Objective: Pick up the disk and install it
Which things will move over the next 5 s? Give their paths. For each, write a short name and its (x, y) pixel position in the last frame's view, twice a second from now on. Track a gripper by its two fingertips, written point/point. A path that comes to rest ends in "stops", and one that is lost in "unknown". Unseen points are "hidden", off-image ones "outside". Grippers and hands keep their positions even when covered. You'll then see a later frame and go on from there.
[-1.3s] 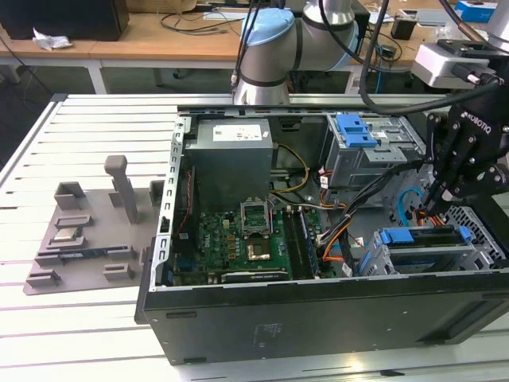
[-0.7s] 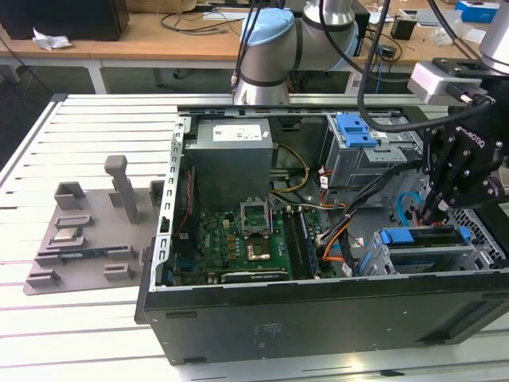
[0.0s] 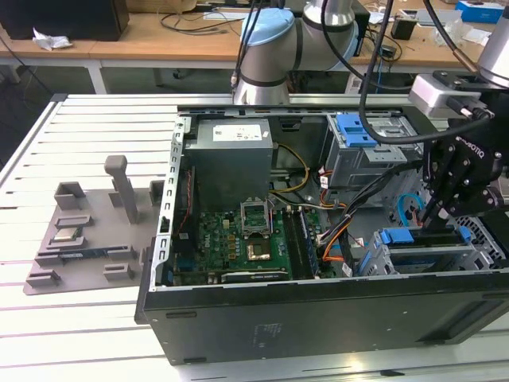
gripper: (428, 224)/(431, 228) (428, 224)/(431, 227) (430, 223)/(432, 226) (429, 224)/(432, 228) (428, 225)/(431, 229) (427, 226)/(429, 229) (428, 226)/(430, 230) (428, 227)/(430, 230) (427, 228)/(430, 231) (427, 224)/(433, 232) (434, 212)/(440, 220)

